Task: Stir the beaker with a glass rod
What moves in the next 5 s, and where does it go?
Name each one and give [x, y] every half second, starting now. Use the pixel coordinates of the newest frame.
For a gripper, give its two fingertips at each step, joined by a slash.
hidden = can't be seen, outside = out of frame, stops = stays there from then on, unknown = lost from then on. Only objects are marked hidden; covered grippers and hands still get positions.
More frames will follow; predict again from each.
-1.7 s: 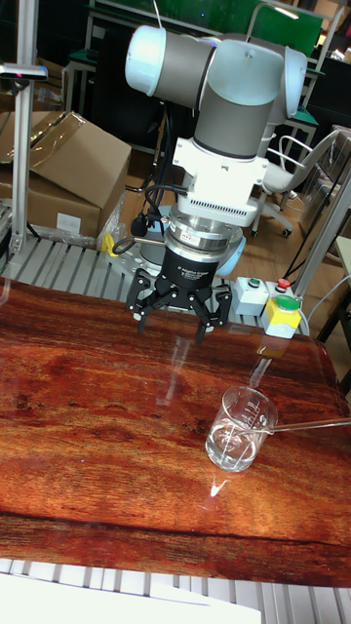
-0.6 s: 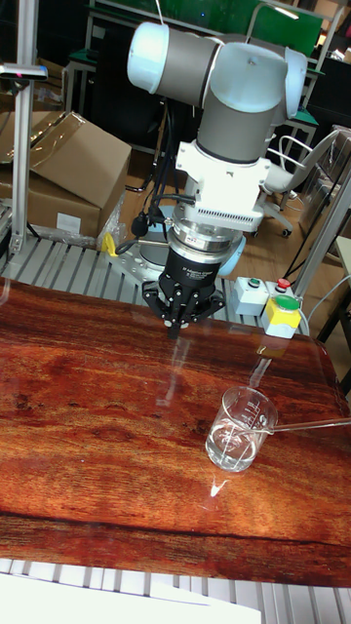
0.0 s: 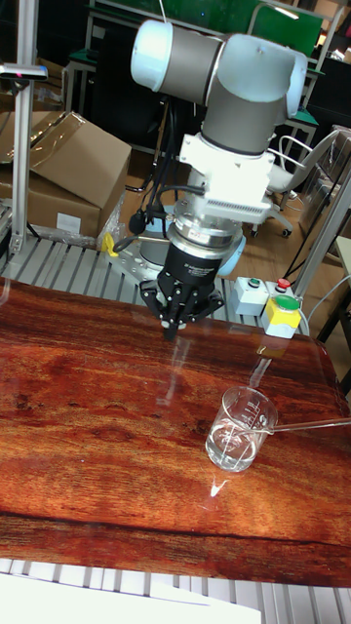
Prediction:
black two-finger gripper: [167, 339]/[171, 341] [203, 352]/[207, 352] [239, 365]/[242, 364] [254, 371]/[258, 370] [264, 376]/[268, 375] [273, 380]/[277, 379] [274, 383]/[277, 381] [274, 388]/[277, 386] [274, 397]/[277, 394] [273, 406]/[277, 403] [268, 408]/[294, 390]

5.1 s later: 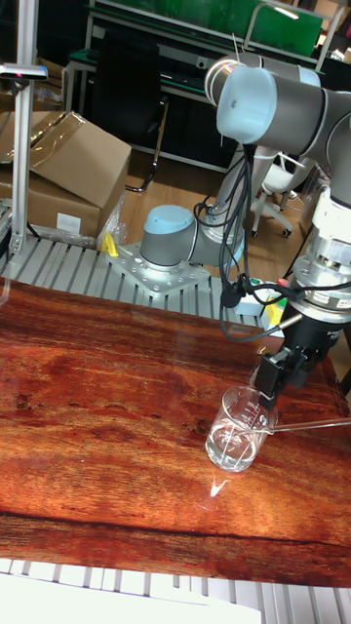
black two-finger gripper: [267, 409]/[298, 387] [278, 421]/[309, 399] [290, 434]/[320, 411] [300, 444]/[328, 421] [299, 442]/[324, 421] [298, 441]/[320, 421] [297, 439]/[317, 422] [298, 440]/[314, 425] [299, 439]/[312, 427] [300, 437]/[310, 428] [301, 435]/[308, 429]

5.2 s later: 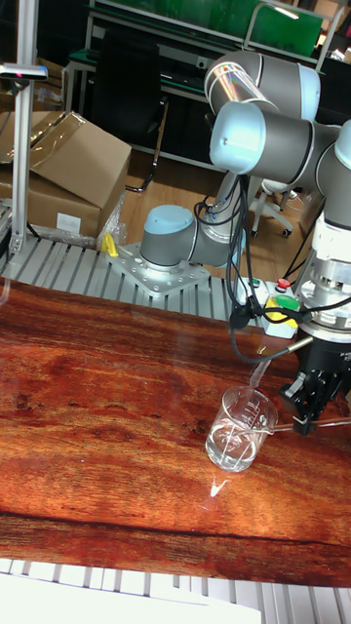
clear glass rod: [292, 427] [292, 426] [297, 422] [302, 419] [304, 414] [299, 406] [294, 399] [293, 401] [295, 414] [298, 413] [299, 403]
black two-finger gripper: [302, 434]/[307, 429] [303, 433]/[308, 429] [311, 428]/[315, 424] [318, 422]/[323, 419] [320, 416]/[325, 412] [314, 407]/[319, 404] [307, 399]/[312, 396] [305, 400]/[311, 398] [307, 413]/[313, 410] [310, 411]/[315, 409] [311, 400]/[316, 397]

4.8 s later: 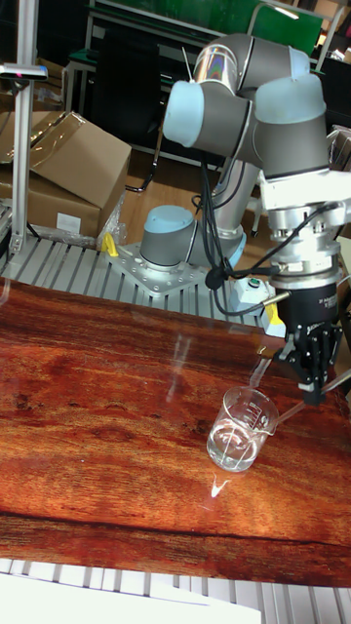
clear glass rod: [299, 407] [298, 396] [295, 390] [284, 394] [285, 403] [287, 406] [285, 399] [285, 393] [290, 394] [294, 395] [297, 399]
black two-finger gripper: [312, 405]/[317, 402] [309, 393]/[315, 390] [306, 386]/[312, 383] [296, 389]/[301, 387] [297, 399]/[302, 397] [298, 403]/[304, 401] [296, 396]/[302, 393] [296, 391]/[301, 388] [300, 392]/[306, 389] [305, 394]/[310, 391] [307, 397]/[313, 395]

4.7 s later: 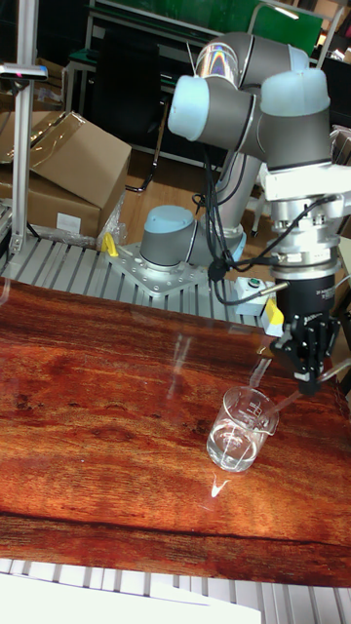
clear glass rod: [296, 395] [297, 401] [298, 406] [297, 410] [287, 407] [277, 405] [270, 404] [275, 410] [278, 412] [281, 414] [284, 419]
black two-finger gripper: [307, 394]/[312, 391] [308, 400]/[313, 397] [309, 405]/[314, 402] [307, 408]/[313, 406] [298, 406]/[303, 403] [288, 403]/[293, 401] [281, 402]/[287, 400] [286, 411]/[292, 408] [289, 415]/[295, 412] [292, 417]/[297, 415] [295, 421]/[303, 417]

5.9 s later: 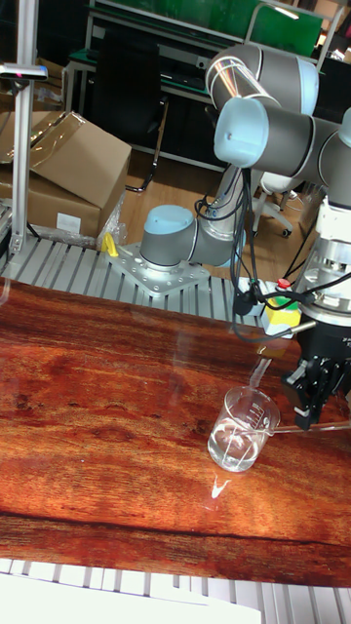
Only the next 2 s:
black two-finger gripper: [302, 429]/[313, 421] [296, 419]/[308, 411] [285, 401]/[295, 395] [253, 362]/[260, 359] [234, 339]/[239, 338]

